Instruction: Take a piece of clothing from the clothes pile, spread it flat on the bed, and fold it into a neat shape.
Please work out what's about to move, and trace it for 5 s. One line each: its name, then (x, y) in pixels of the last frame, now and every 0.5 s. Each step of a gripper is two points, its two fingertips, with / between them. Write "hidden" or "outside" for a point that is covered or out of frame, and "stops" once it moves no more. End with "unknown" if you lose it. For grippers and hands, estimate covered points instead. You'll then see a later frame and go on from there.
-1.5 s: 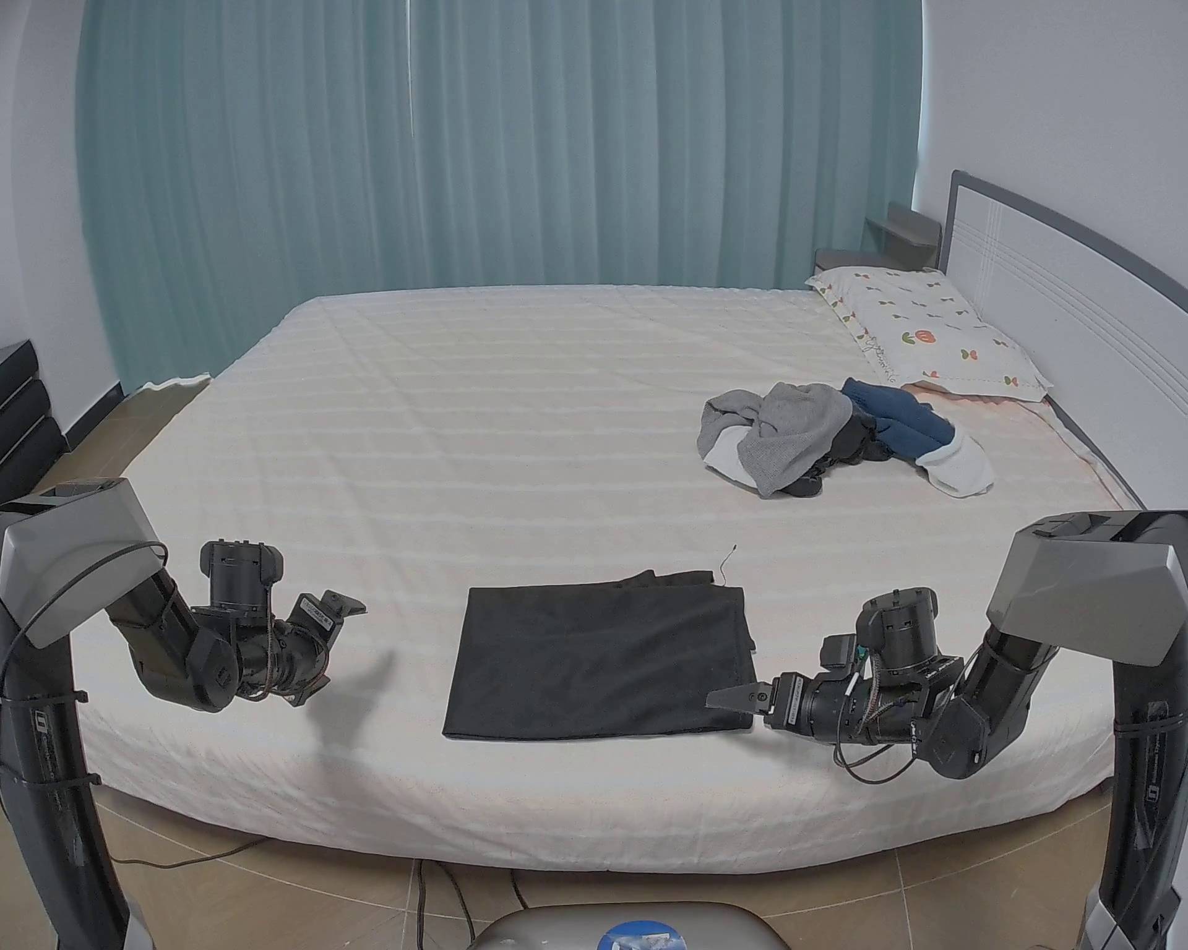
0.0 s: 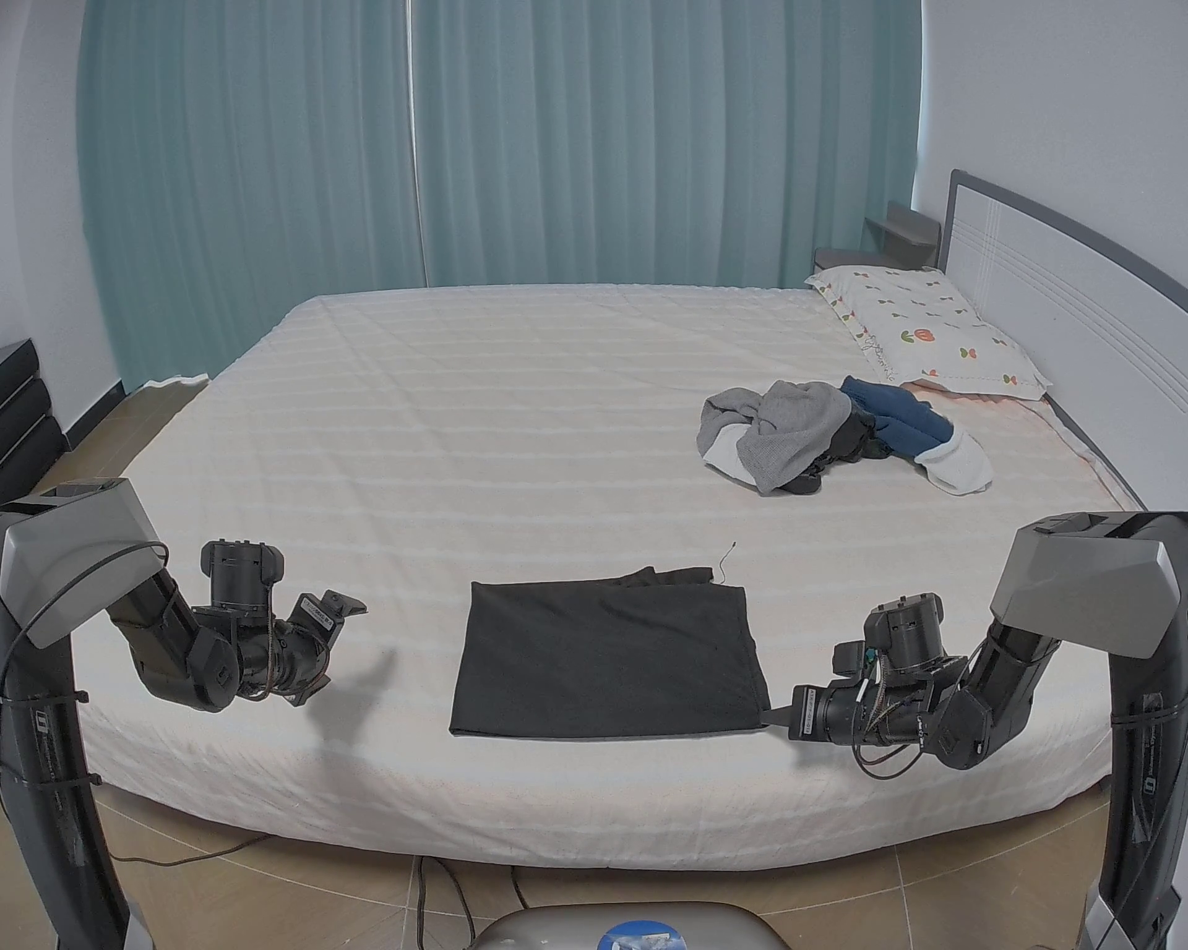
black shorts: (611, 657) (611, 680) (611, 704) (611, 710) (611, 711) (613, 711) (613, 710) (613, 709) (611, 675) stops
robot's left gripper: (327, 677)/(362, 610) (327, 676)/(361, 609) (325, 678)/(362, 613) (325, 679)/(362, 614) (325, 679)/(362, 614) (325, 679)/(362, 614) (326, 680)/(363, 614) (331, 682)/(369, 617) (342, 687)/(385, 625) (437, 673)/(500, 632) (465, 676)/(528, 639)
robot's right gripper: (765, 708)/(768, 708) (738, 625)/(789, 657) (719, 590)/(768, 626) (738, 613)/(740, 615) (754, 597)/(756, 600) (757, 602)/(759, 604) (742, 589)/(779, 622) (755, 592)/(798, 640) (790, 604)/(823, 657) (793, 637)/(825, 688) (793, 647)/(825, 697)

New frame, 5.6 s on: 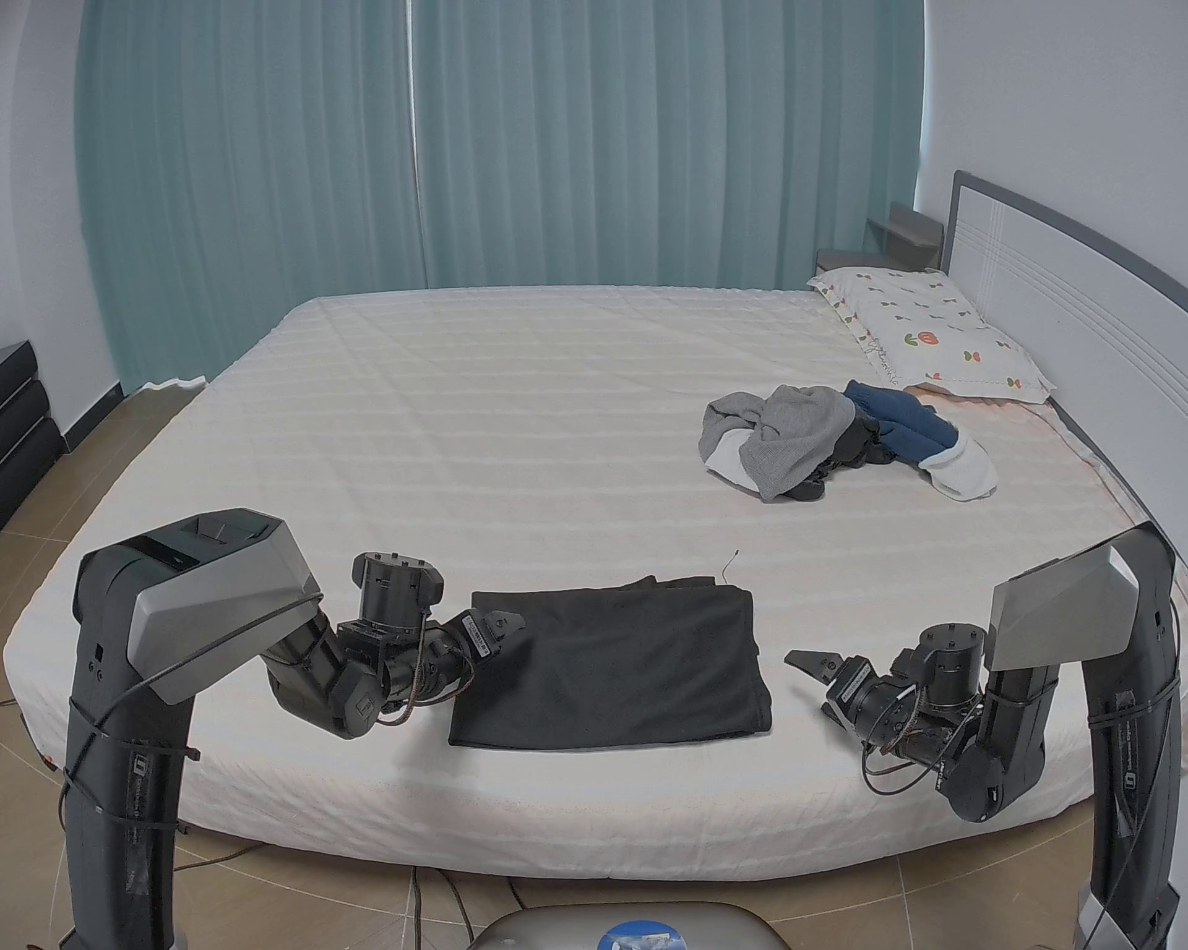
black shorts: (611, 666) (609, 666) (608, 666) (608, 665) (606, 667) (602, 671) (598, 675) (599, 682) (597, 688) stops
robot's left gripper: (456, 661)/(518, 623) (484, 649)/(496, 642) (482, 654)/(487, 651) (478, 653)/(483, 650) (473, 648)/(478, 645) (464, 651)/(468, 647) (460, 652)/(465, 648) (455, 662)/(459, 658) (454, 669)/(464, 662) (407, 682)/(469, 636) (332, 625)/(394, 573)
robot's right gripper: (793, 648)/(825, 699) (792, 650)/(825, 700) (791, 651)/(825, 700) (789, 653)/(823, 701) (791, 639)/(824, 689) (781, 641)/(816, 689) (780, 643)/(815, 692) (780, 644)/(814, 692) (780, 644)/(814, 692) (792, 642)/(829, 688) (880, 585)/(926, 624)

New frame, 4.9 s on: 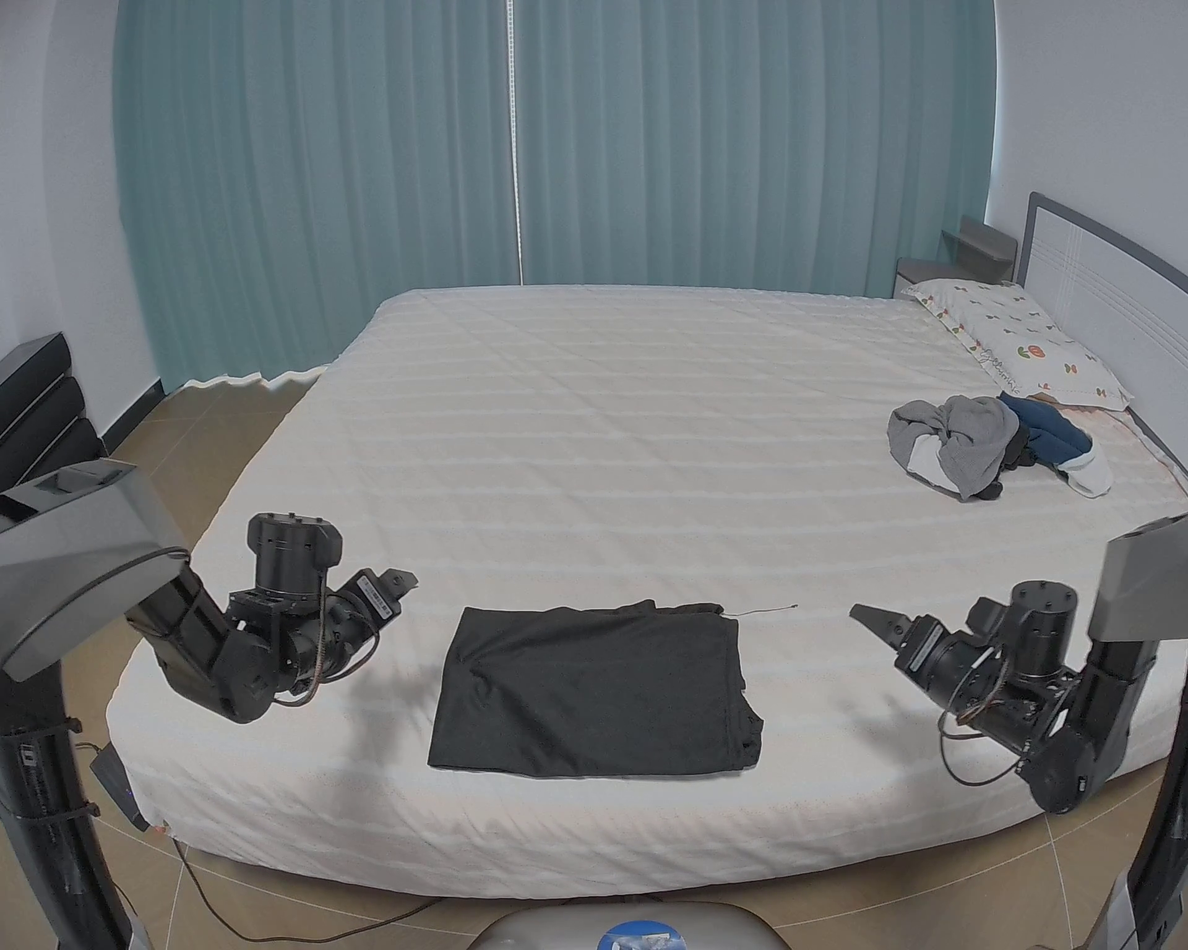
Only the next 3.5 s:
robot's left gripper: (353, 636)/(413, 584) (215, 555)/(284, 496) (53, 572)/(118, 522) outside outside/(49, 773) (39, 782)/(117, 817) (57, 790)/(139, 836) unknown
robot's right gripper: (857, 603)/(901, 645) (990, 551)/(1043, 566) (1088, 647)/(1143, 624) (1160, 751)/outside (1180, 746)/outside (1140, 783)/outside (1114, 800)/(1178, 755) unknown

